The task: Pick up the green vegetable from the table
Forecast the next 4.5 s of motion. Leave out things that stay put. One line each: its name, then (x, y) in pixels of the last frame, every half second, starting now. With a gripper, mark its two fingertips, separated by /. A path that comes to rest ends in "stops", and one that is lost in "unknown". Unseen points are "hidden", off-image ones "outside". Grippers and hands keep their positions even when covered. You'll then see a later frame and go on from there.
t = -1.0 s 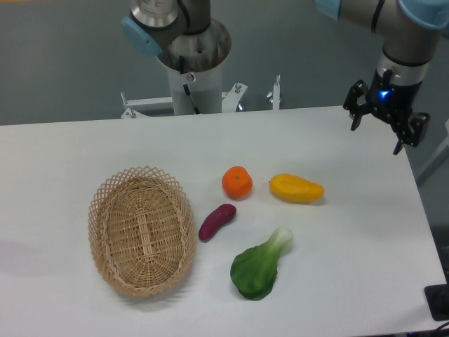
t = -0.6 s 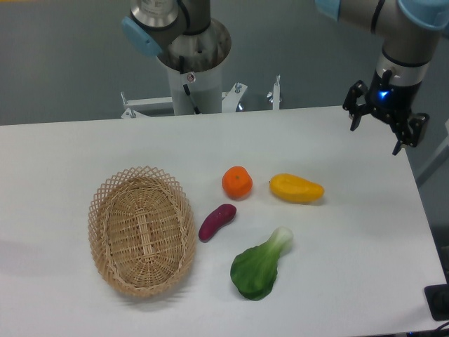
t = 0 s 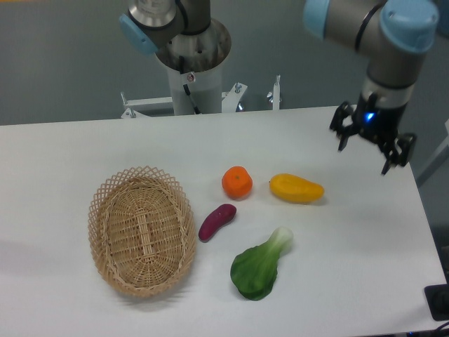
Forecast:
green leafy bok choy: (260, 266) (260, 266) (260, 266) (261, 268) (262, 269) (263, 271) (279, 256) (294, 240) (306, 225) (314, 213)
gripper: (385, 167)/(346, 146) (335, 220)/(299, 198) (306, 232)/(274, 211) (296, 246)/(265, 226) (293, 248)/(266, 231) (289, 247)/(278, 240) (307, 248)/(294, 241) (320, 217)/(305, 212) (340, 192)/(325, 186) (344, 187)/(328, 180)

